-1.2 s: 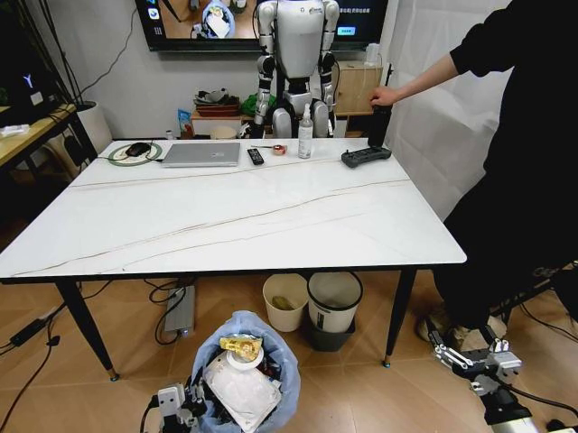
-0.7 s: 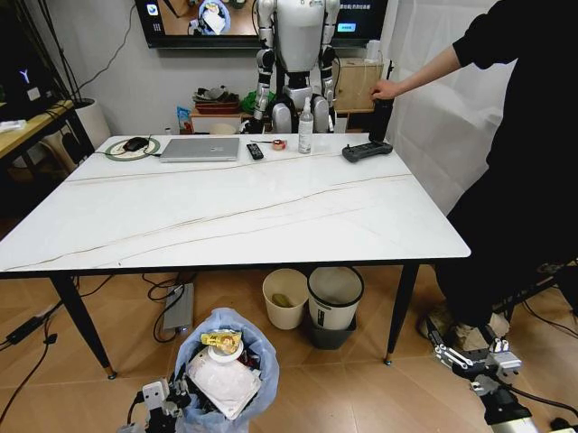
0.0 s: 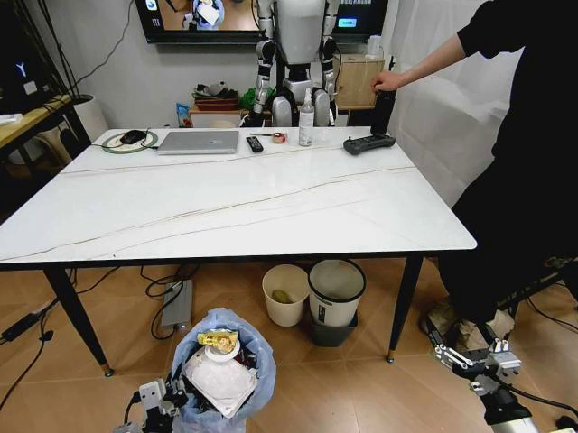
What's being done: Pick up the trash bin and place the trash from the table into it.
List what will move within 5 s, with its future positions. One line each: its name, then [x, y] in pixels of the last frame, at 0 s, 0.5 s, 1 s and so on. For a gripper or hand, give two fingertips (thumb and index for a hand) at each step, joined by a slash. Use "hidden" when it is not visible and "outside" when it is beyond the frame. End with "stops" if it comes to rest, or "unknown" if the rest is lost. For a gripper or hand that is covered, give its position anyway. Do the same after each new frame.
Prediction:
human hand: [377, 89]/[373, 89] [378, 84]/[374, 84] [379, 77]/[376, 79] [380, 71]/[377, 73] [381, 64]/[379, 66] [383, 57]/[380, 59] [384, 49]/[381, 52] [386, 42]/[383, 45] [388, 34]/[385, 39] [389, 27]/[387, 32] [391, 19]/[389, 24]
robot's left gripper: [180, 366]/[180, 366] [179, 366]/[179, 366] [181, 367]/[181, 367] [181, 365]/[181, 365] [182, 366]/[182, 366] [185, 365]/[185, 364] [189, 367]/[189, 366] [190, 371]/[190, 371] stops

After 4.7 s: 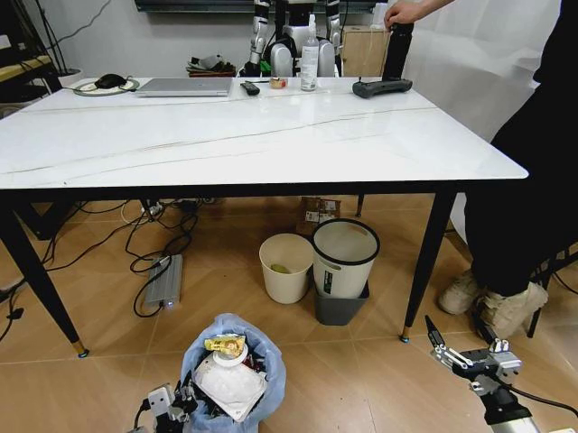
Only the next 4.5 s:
robot's left gripper: [189, 374]/[189, 374] [188, 373]/[188, 373] [188, 369]/[188, 369] [188, 366]/[188, 366] [185, 368]/[185, 368] [185, 369]/[185, 369] [182, 372]/[190, 368] [169, 380]/[190, 370] [141, 348]/[183, 341] [137, 331]/[184, 328]

